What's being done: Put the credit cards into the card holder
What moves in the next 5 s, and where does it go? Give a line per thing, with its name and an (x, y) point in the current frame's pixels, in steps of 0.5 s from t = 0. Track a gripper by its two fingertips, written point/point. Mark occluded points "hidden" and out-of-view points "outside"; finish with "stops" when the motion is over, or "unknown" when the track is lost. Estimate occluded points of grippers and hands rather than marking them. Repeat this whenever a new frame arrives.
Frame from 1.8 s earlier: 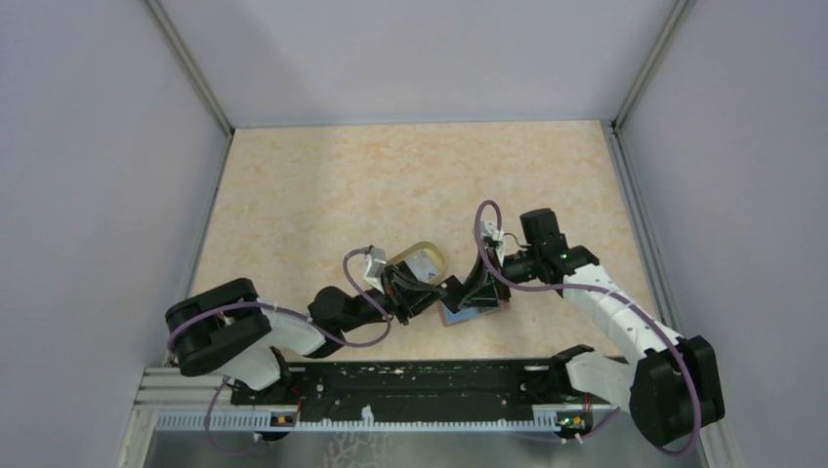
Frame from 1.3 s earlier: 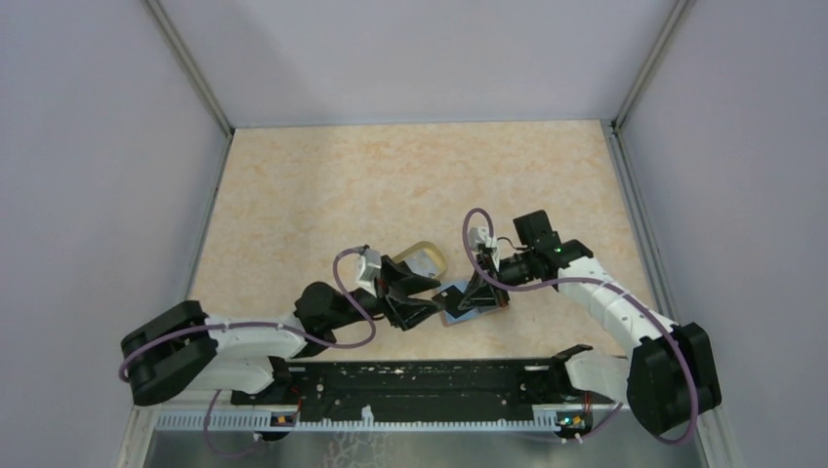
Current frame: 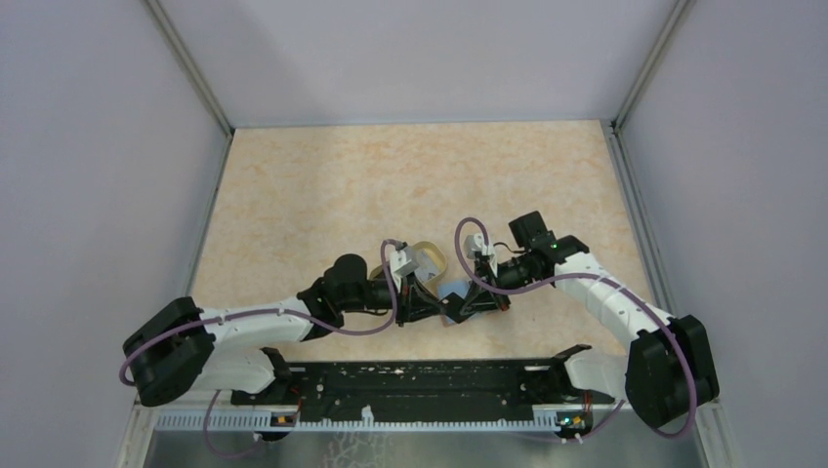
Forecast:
black credit card: (454, 308) (439, 313) (426, 320) (422, 328) (424, 330) (442, 322) (466, 306) (467, 301) stops
robot's left gripper: (445, 307)/(445, 309) (446, 306)/(446, 306) (414, 318)/(414, 318) (410, 329)/(410, 329) (411, 328)/(411, 328) (435, 317)/(435, 317) (454, 306)/(454, 306) (455, 302)/(455, 302) (456, 294)/(456, 294) stops
robot's right gripper: (459, 311)/(459, 311) (459, 313)/(458, 309) (461, 309)/(456, 269) (437, 294)/(437, 293) (420, 279)/(420, 279) (465, 256)/(468, 242) (490, 275)/(496, 263) (494, 291)/(504, 277) stops

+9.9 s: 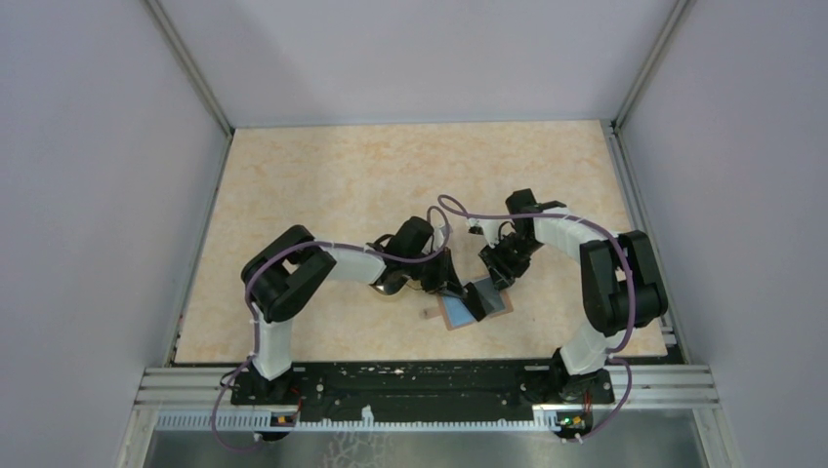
robot's right gripper: (495, 291)/(502, 283) (494, 290)/(501, 281) (488, 272)/(495, 262) (481, 268)/(486, 254) (480, 285)/(481, 269) (483, 288)/(483, 274) (488, 293)/(487, 283) (496, 289)/(495, 282) stops

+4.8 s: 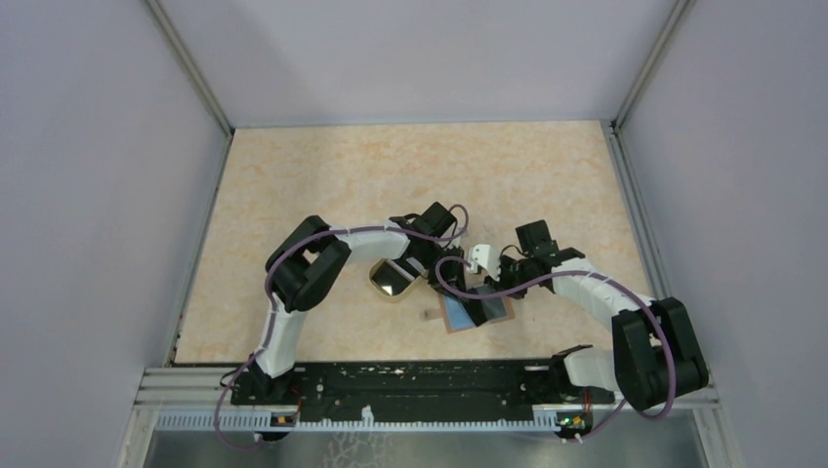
robot's right gripper: (495, 291)/(496, 285) (493, 290)/(494, 284) (472, 297)/(471, 290) (475, 295)/(474, 288) (478, 298)/(477, 291) (480, 302)/(480, 296) (484, 294)/(484, 287) (495, 290)/(497, 284) (497, 289)/(498, 282) (497, 289)/(498, 283) (488, 283)/(489, 277)

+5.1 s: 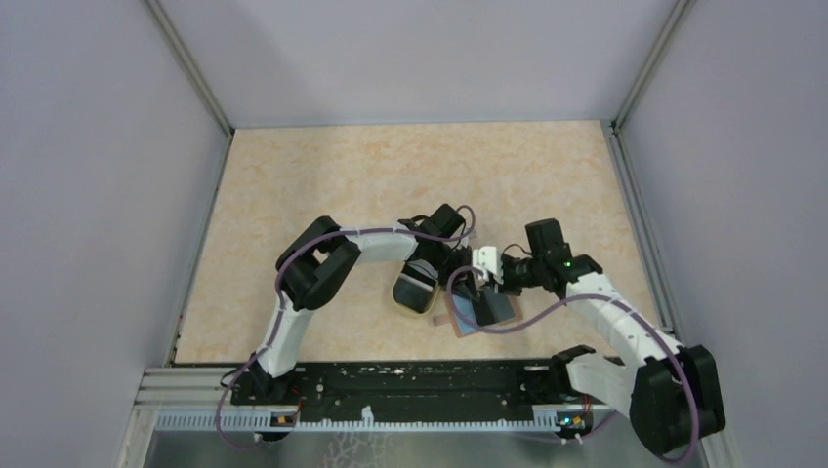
black credit card: (484, 306) (490, 305) hidden hidden hidden hidden (501, 301) stops
robot's left gripper: (477, 301)/(477, 301) (477, 301)/(477, 301) (477, 302)/(478, 301) (476, 301)/(481, 300) (475, 301)/(483, 299) (475, 300)/(483, 298) (474, 299)/(482, 297) (469, 289)/(477, 288) (395, 281)/(413, 288) (378, 290)/(395, 291) (378, 310)/(387, 307)
robot's right gripper: (479, 286)/(479, 280) (464, 317)/(464, 315) (466, 311)/(466, 310) (471, 308)/(471, 308) (479, 308)/(479, 307) (486, 306)/(485, 304) (481, 306)/(481, 304) (477, 294)/(476, 287) (471, 297)/(470, 260) (422, 302)/(420, 273) (407, 291)/(414, 277)

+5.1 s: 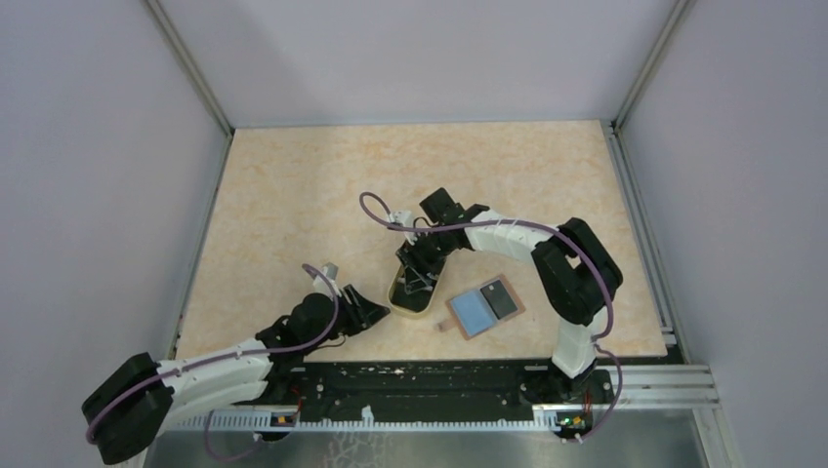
gold credit card: hidden hidden (411, 292) (412, 288) (413, 287) (413, 287) (416, 284) (417, 278) (423, 267) (438, 269) (441, 278)
robot's left gripper: (379, 313)/(388, 309) (393, 321)/(400, 318) (395, 321)/(401, 318) (398, 315)/(404, 313) (396, 313)/(403, 311) (396, 313)/(402, 311) (396, 313)/(402, 311) (396, 312)/(403, 310) (398, 302)/(406, 305) (408, 288)/(412, 306) (431, 287)/(434, 305)
robot's right gripper: (406, 292)/(413, 279) (409, 301)/(414, 292) (405, 303)/(407, 297) (409, 310)/(413, 302) (409, 311)/(412, 305) (411, 303)/(414, 298) (417, 293)/(419, 290) (420, 280)/(421, 280) (430, 266)/(430, 266) (449, 273)/(449, 273) (448, 279)/(448, 279)

